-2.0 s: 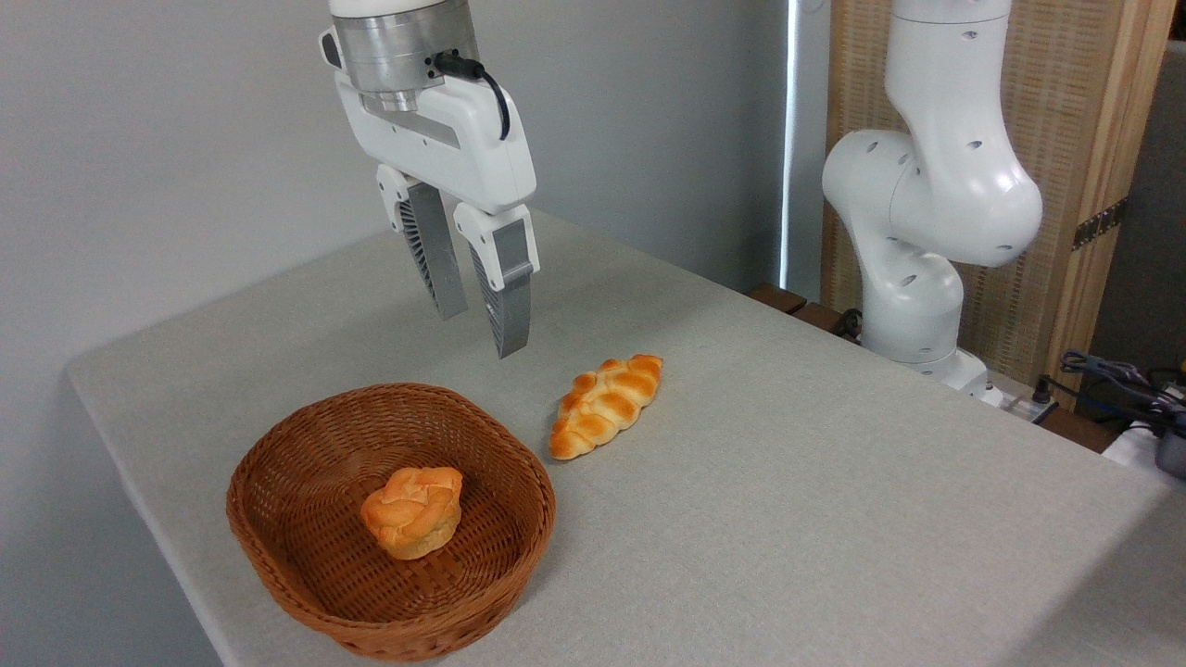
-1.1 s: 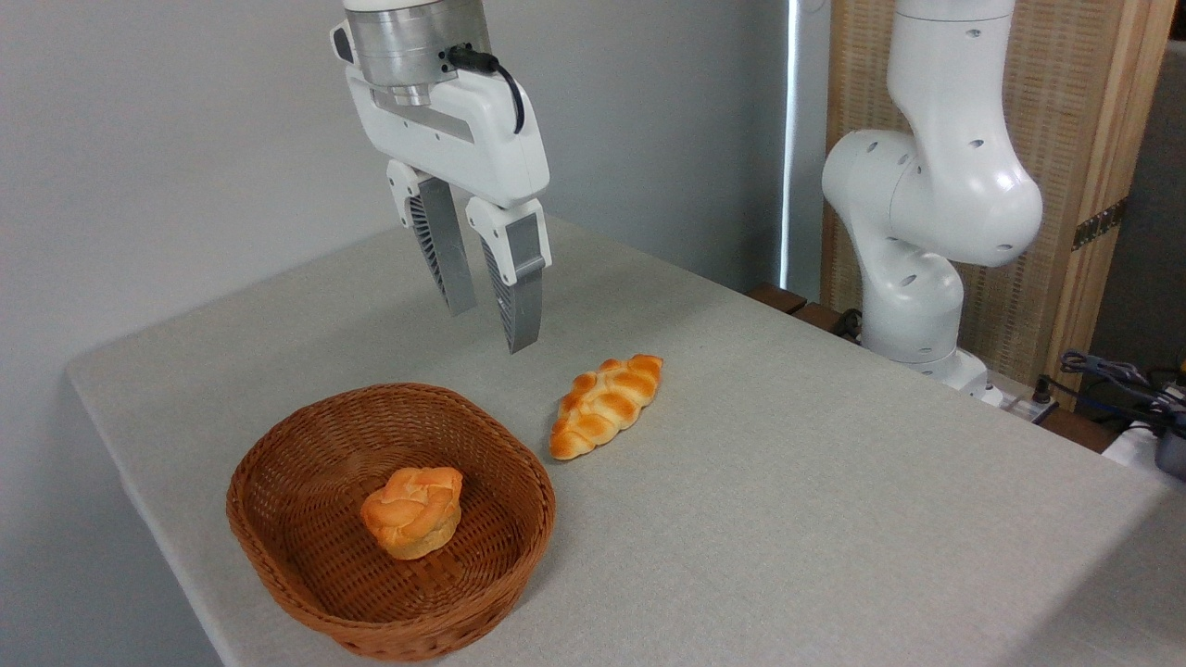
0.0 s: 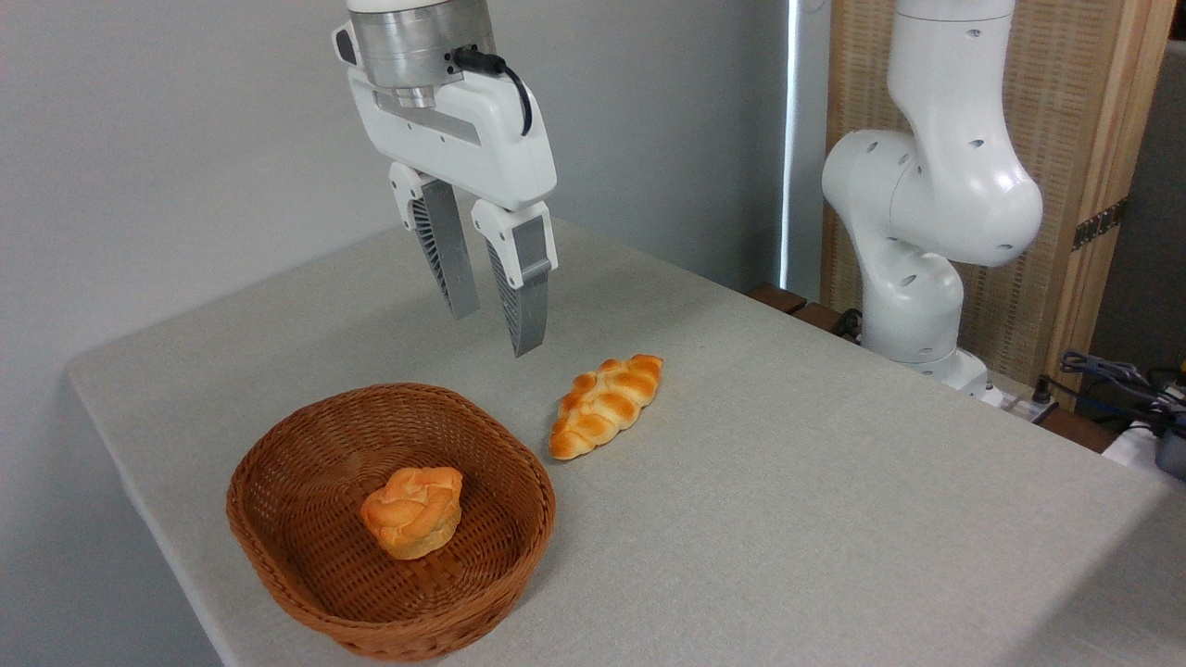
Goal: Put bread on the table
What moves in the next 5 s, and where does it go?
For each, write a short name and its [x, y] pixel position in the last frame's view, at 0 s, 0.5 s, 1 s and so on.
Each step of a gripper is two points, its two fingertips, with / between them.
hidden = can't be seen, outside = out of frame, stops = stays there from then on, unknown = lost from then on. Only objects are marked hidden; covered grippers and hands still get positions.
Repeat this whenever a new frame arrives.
robot gripper: [465, 315]/[528, 352] [465, 315]/[528, 352] [453, 315]/[516, 353] [411, 338]/[470, 383] [401, 408]/[454, 458] [400, 446]/[443, 498] [395, 441]/[437, 495] [389, 454]/[428, 510] [392, 458]/[427, 513] [395, 464]/[427, 520] [397, 471]/[429, 528]

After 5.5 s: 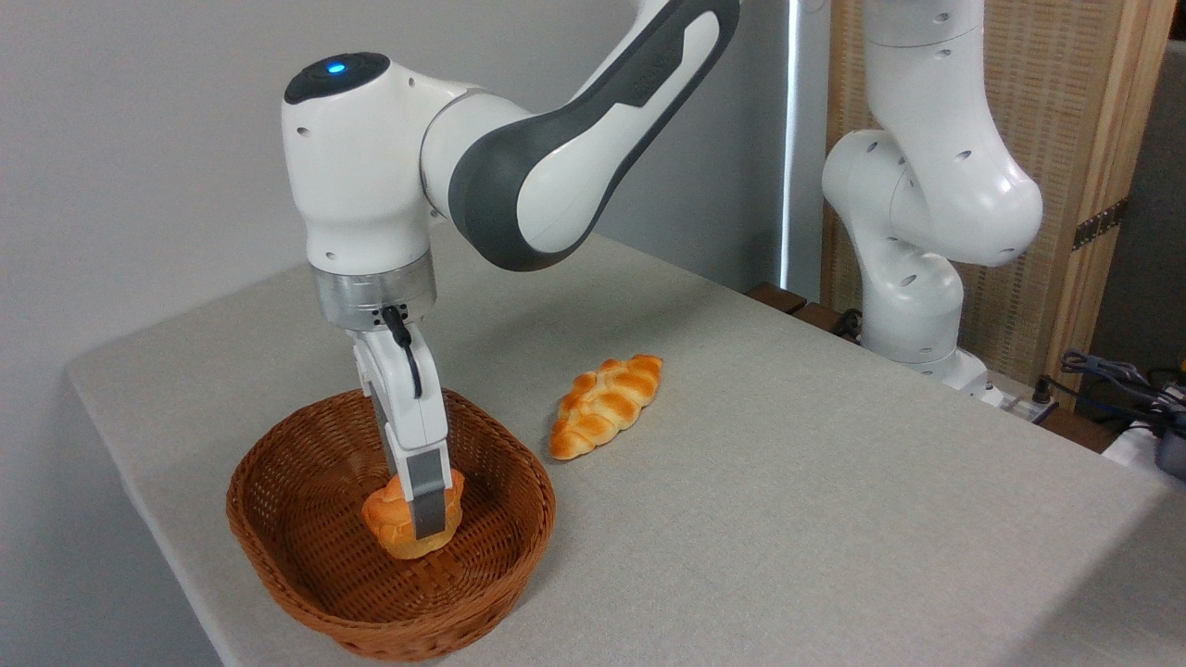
round orange bread bun: [413, 511] [411, 509] [410, 506] [402, 493] [393, 461] [476, 402] [590, 390] [637, 411] [647, 431] [676, 462] [682, 469]
robot gripper: [400, 478]/[430, 535] [404, 481]/[424, 523] [408, 484]/[419, 511] [402, 472]/[410, 489] [393, 441]/[406, 458] [474, 380]/[491, 396] [584, 368]/[601, 385] [631, 391]/[648, 408] [634, 403]/[655, 427] [626, 391]/[660, 434] [577, 361]/[622, 410]

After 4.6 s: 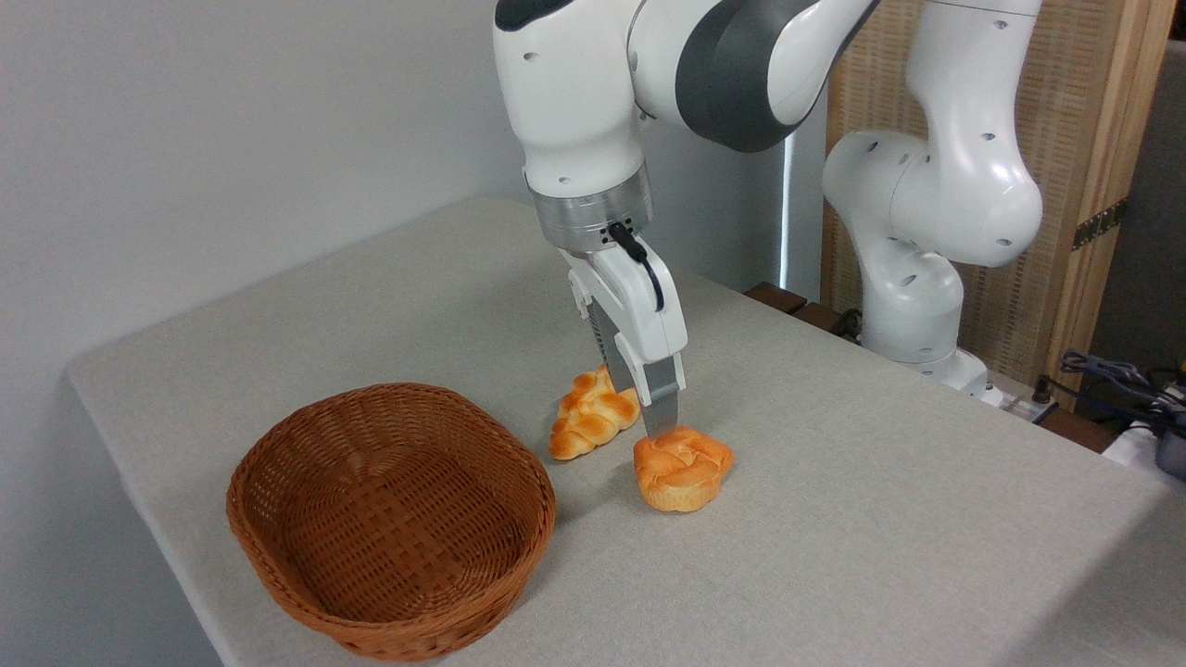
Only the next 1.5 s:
robot gripper: [625, 389]/[662, 435] [565, 354]/[612, 404] [454, 314]/[517, 356] [424, 312]/[490, 351]

